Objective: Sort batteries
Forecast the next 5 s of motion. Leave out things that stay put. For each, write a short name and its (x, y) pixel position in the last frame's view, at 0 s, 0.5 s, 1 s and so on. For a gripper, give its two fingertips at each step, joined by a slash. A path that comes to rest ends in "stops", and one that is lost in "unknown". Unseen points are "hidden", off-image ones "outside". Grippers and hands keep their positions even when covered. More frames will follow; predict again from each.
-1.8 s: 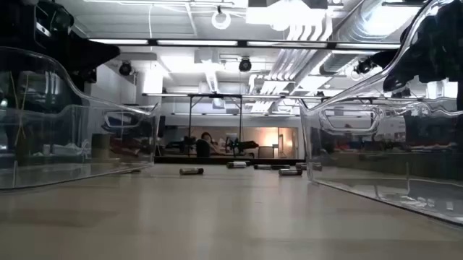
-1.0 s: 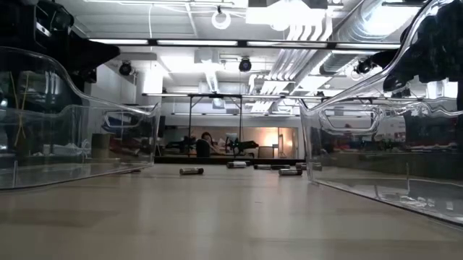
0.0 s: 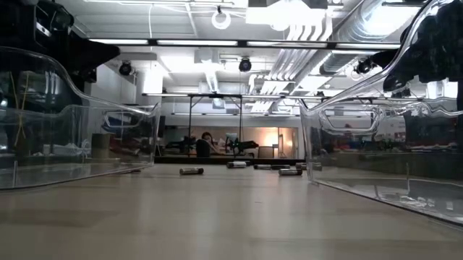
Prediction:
clear plastic bin: (396, 134) (396, 134) (396, 134) (396, 134) (396, 134) (396, 134) (396, 134) (401, 134) (407, 133) (420, 136) (427, 139)
robot's left gripper: (119, 52)/(119, 52) (121, 39)/(121, 39) (145, 26)/(145, 26) (196, 3)/(196, 3) (188, 31)/(188, 31) (187, 72)/(187, 69) (181, 86)/(182, 79) (174, 65)/(177, 55) stops
robot's right gripper: (374, 61)/(374, 61) (374, 61)/(374, 61) (374, 61)/(374, 61) (370, 19)/(370, 19) outside (285, 28)/(287, 32) (290, 114)/(287, 119) (295, 169)/(287, 169) (293, 166)/(286, 165) (281, 144)/(276, 146) (300, 177)/(292, 174)

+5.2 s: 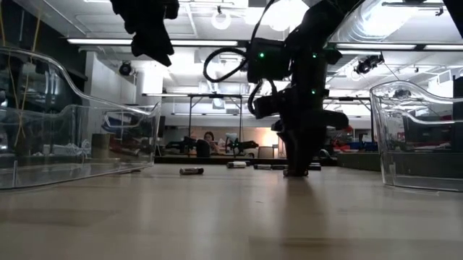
clear plastic bin: (61, 126) (61, 126) (61, 126) (61, 126) (61, 126) (61, 126) (103, 130) (187, 135) (224, 135) (234, 134) (237, 133)
small silver battery: (296, 173) (287, 105) (433, 54) (440, 111) (447, 167) (449, 178) stops
small silver battery: (192, 171) (192, 171) (192, 171) (192, 171) (192, 171) (192, 171) (184, 168) (175, 163) (177, 162) stops
robot's left gripper: (169, 65)/(172, 55) (159, 45)/(163, 37) (166, 41)/(170, 32) (153, 49)/(156, 42) (92, 72)/(99, 62) (97, 95)/(104, 85) (186, 126)/(186, 126) (287, 66)/(287, 66) (175, 90)/(175, 90) (27, 125)/(27, 125) outside
robot's right gripper: (301, 187)/(297, 186) (290, 100)/(290, 100) (448, 57)/(447, 58) (427, 73)/(418, 90) (254, 29)/(256, 40) (202, 45)/(204, 58) (248, 14)/(250, 22) (267, 4)/(268, 11) (270, 12)/(272, 19) (267, 17)/(269, 23) (264, 27)/(265, 32)

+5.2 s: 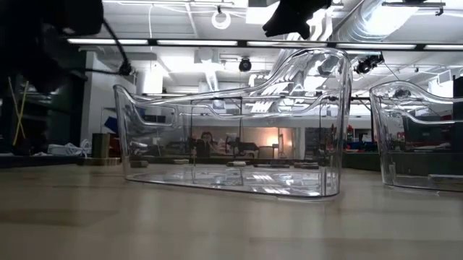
robot's right gripper: (264, 31)/(266, 36) (261, 31)/(263, 36) (260, 28)/(262, 34) (260, 26)/(262, 32) (260, 26)/(262, 32) (259, 23)/(261, 29) (260, 23)/(262, 30) (259, 28)/(261, 34) (255, 34)/(258, 40) (252, 29)/(254, 35) (252, 30)/(255, 36)

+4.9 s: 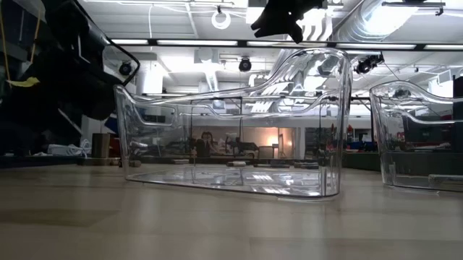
silver and black Energizer battery: hidden hidden hidden hidden hidden hidden hidden (20, 171) (47, 177) (80, 184) (116, 192)
robot's left gripper: outside (24, 159)/(24, 159) outside outside outside outside outside outside (85, 81)/(86, 81) (36, 71)/(34, 30) (118, 178)/(123, 165)
robot's right gripper: (252, 30)/(255, 36) (252, 30)/(255, 36) (253, 32)/(256, 38) (253, 33)/(256, 38) (255, 37)/(258, 43) (255, 37)/(258, 43) (254, 37)/(258, 43) (255, 37)/(258, 43) (253, 32)/(256, 39) (263, 32)/(264, 40) outside/(274, 3)

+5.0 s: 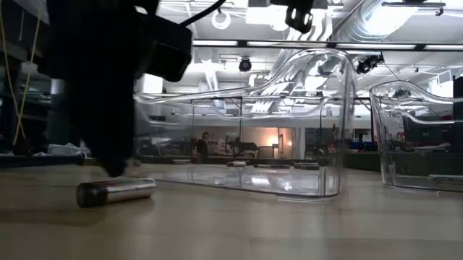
clear plastic bin: (244, 132) (252, 131) stops
silver and black Energizer battery: (116, 192) (155, 201) (193, 209) (217, 214) (216, 214) (204, 212) (197, 210) (191, 209) (187, 208) (198, 61) (273, 90)
robot's left gripper: (118, 178)/(123, 165) (94, 181)/(84, 166) (114, 154)/(114, 119) (205, 104)/(228, 42) (268, 137)/(304, 121) (205, 179)/(232, 182) (209, 203)/(242, 208) (199, 196)/(233, 199) (191, 222)/(196, 224) outside (281, 81)/(285, 81)
robot's right gripper: outside/(274, 3) outside outside outside outside outside outside outside outside outside outside

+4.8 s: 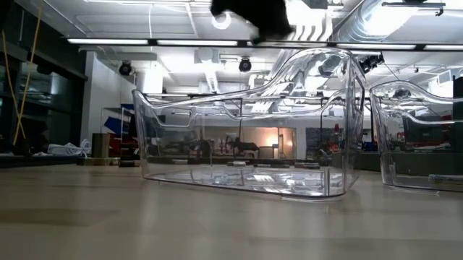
silver and black Energizer battery: (271, 38) (276, 169) (278, 177) (280, 181) stops
silver and black battery: (237, 165) (237, 165) (237, 165) (237, 165) (237, 165) (237, 164) (235, 163) (233, 163) (230, 163) (228, 164) (218, 162)
robot's left gripper: (281, 44)/(285, 42) (280, 88)/(286, 85) (226, 60)/(234, 50) (216, 99)/(222, 93) (226, 142)/(231, 140) (229, 157)/(235, 159) (223, 161)/(225, 162) (228, 118)/(229, 117) (234, 149)/(232, 151) (223, 164)/(221, 166) (217, 141)/(217, 141)
robot's right gripper: outside outside outside (262, 44)/(264, 51) (259, 21)/(261, 29) (278, 13)/(281, 21) (278, 11)/(280, 19) (275, 22)/(277, 30) stops

